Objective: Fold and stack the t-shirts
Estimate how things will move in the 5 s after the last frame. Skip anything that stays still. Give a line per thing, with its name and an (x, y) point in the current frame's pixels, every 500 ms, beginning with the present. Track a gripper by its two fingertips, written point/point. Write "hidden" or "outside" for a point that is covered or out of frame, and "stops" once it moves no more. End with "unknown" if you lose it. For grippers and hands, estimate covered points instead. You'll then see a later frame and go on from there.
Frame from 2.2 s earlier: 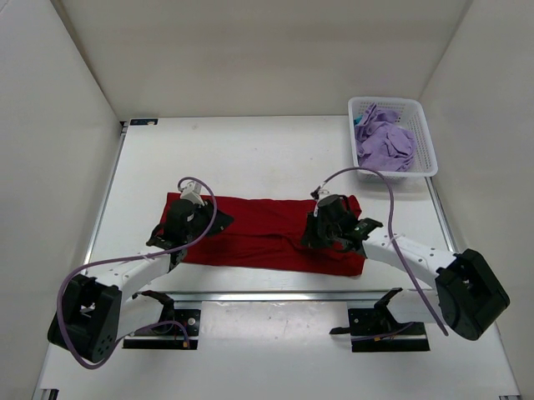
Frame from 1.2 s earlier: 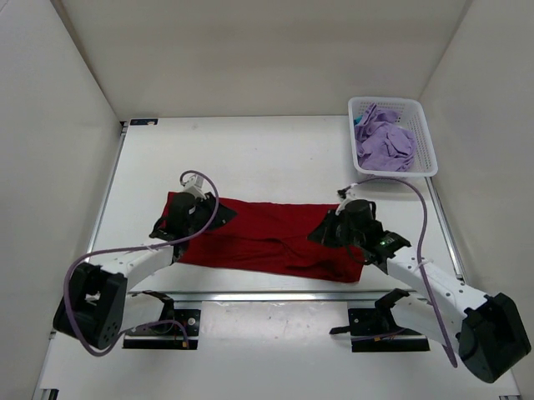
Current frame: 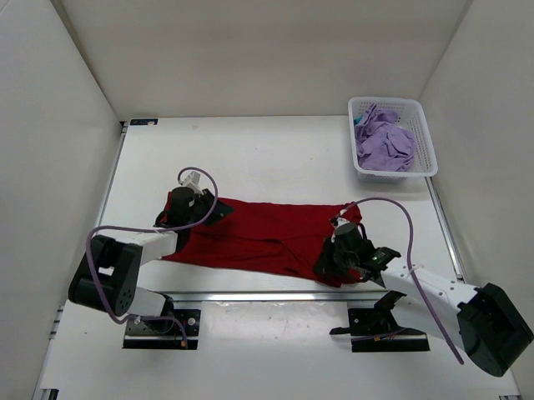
red t-shirt: (264, 238) (261, 235) (248, 220) (238, 208) (236, 206) (237, 201) (240, 191) (240, 191) (240, 191) (270, 198) (273, 199)
robot's left gripper: (232, 210)/(233, 209) (203, 220)/(204, 219) (189, 205)/(190, 204) (219, 216)/(221, 215) (241, 219)/(242, 219) (242, 220)/(243, 220) (239, 221)/(241, 220) (219, 210)/(221, 210) (220, 216)/(222, 215) (227, 234)/(231, 233) (230, 265)/(241, 264)
robot's right gripper: (313, 268)/(315, 268) (331, 231)/(333, 233) (312, 199)/(314, 199) (281, 141)/(282, 141) (307, 184)/(309, 184) (299, 189)/(300, 190) (302, 159)/(306, 160) (245, 249)/(254, 248) (238, 236)/(240, 236) (306, 242)/(314, 243) (309, 269)/(316, 270)

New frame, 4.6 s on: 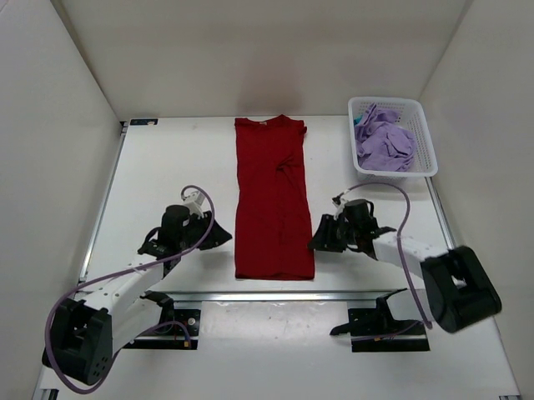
red t-shirt: (273, 199) (273, 199) (273, 203) (273, 207) (273, 186) (273, 180) (273, 180) (273, 180) (277, 179) stops
robot's left gripper: (227, 237)/(231, 236) (231, 265)/(242, 264) (240, 279)/(240, 279) (238, 264)/(238, 264) (244, 185)/(244, 185) (236, 184)/(238, 182) (255, 189)/(257, 188) (251, 226)/(253, 226) (244, 220)/(248, 219) (235, 232)/(244, 228) (239, 230)/(245, 228)
robot's right gripper: (308, 245)/(316, 247) (309, 269)/(315, 271) (307, 282)/(309, 282) (312, 256)/(313, 256) (312, 185)/(313, 185) (308, 177)/(310, 178) (294, 181)/(295, 181) (267, 182)/(269, 183) (279, 176)/(281, 176) (317, 213)/(319, 214) (314, 225)/(319, 228)

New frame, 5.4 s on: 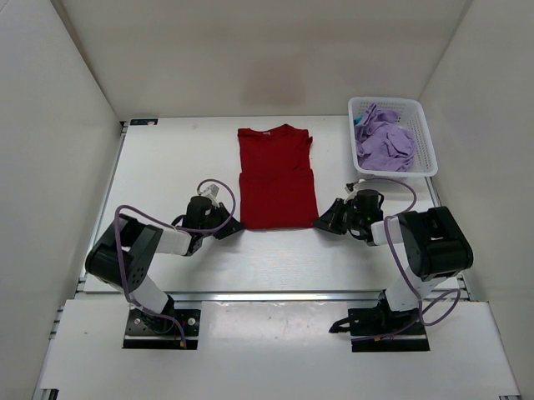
red t-shirt: (277, 179) (276, 191) (275, 213) (280, 192) (284, 177) (284, 177) (283, 187) (283, 203) (279, 204) (275, 205) (275, 205)
robot's left gripper: (244, 226)/(244, 226) (234, 241)/(234, 241) (227, 260)/(227, 260) (244, 157)/(244, 157) (242, 153)/(244, 152) (270, 165)/(272, 164) (240, 185)/(242, 184) (244, 194)/(246, 193) (257, 213)/(258, 213) (244, 227)/(246, 226) (253, 190)/(254, 189)
robot's right gripper: (313, 222)/(314, 223) (312, 243)/(314, 243) (312, 266)/(313, 266) (317, 158)/(318, 158) (309, 144)/(317, 147) (302, 164)/(303, 165) (303, 198)/(304, 198) (306, 210)/(309, 210) (314, 197)/(315, 198) (297, 189)/(302, 189) (307, 223)/(308, 223)

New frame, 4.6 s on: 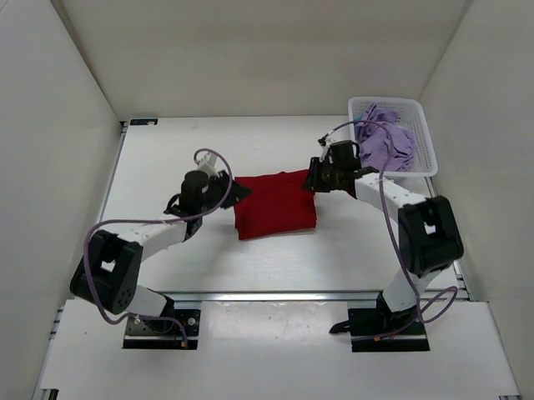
red t-shirt: (275, 205) (275, 205) (275, 205) (277, 204) (280, 197) (227, 175) (173, 154) (144, 144) stops
robot's left gripper: (250, 193)/(252, 192) (246, 193)/(248, 192) (226, 184)/(240, 175) (236, 205)/(250, 199) (253, 179)/(253, 179) (140, 173)/(140, 173) (135, 154)/(135, 154) (138, 174)/(144, 155) (176, 167)/(181, 161) (255, 227)/(263, 227) (250, 245)/(258, 246)
robot's right gripper: (301, 188)/(305, 188) (309, 225)/(310, 225) (304, 218)/(314, 219) (304, 226)/(314, 227) (303, 229)/(312, 229) (298, 232)/(307, 233) (297, 234)/(305, 234) (294, 234)/(307, 234) (304, 186)/(306, 186) (381, 133)/(395, 140) (364, 115)/(380, 123)

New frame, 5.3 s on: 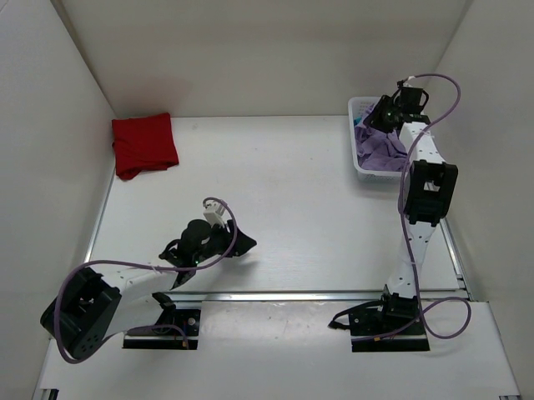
purple t-shirt: (385, 141) (363, 138) (341, 136) (280, 210) (267, 222) (267, 223) (266, 219) (251, 197) (238, 196) stops
robot's left gripper: (248, 241)/(256, 242) (248, 242)/(256, 242) (234, 226)/(242, 225) (211, 222)/(219, 220) (218, 231)/(227, 228) (212, 210)/(227, 204) (225, 206)/(225, 206) (211, 187)/(211, 187) (202, 207)/(208, 204) (202, 239)/(208, 237) (203, 240)/(213, 236)
robot's right gripper: (365, 121)/(371, 124) (370, 100)/(372, 100) (351, 44)/(352, 41) (287, 61)/(288, 61) (288, 112)/(294, 113) (298, 232)/(310, 231) (304, 247)/(306, 247) (299, 161)/(300, 161) (298, 182)/(301, 183) (286, 236)/(294, 236) (278, 225)/(284, 225)

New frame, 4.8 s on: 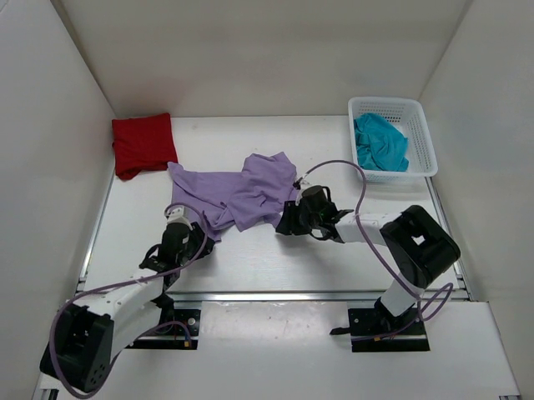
purple t-shirt: (238, 196) (245, 198) (251, 200) stops
robot's left gripper: (205, 244)/(213, 241) (207, 234)/(208, 233) (187, 219)/(187, 219) (176, 227)/(176, 227) (171, 227)/(172, 226) (181, 250)/(185, 246) (179, 246)/(182, 240) (174, 244)/(177, 236) (177, 237)/(178, 232) stops
robot's right gripper: (277, 229)/(286, 228) (284, 221)/(286, 221) (326, 234)/(328, 235) (330, 236)/(332, 237) (328, 241)/(329, 241) (325, 240)/(327, 240) (323, 238)/(325, 238) (320, 240)/(321, 240) stops

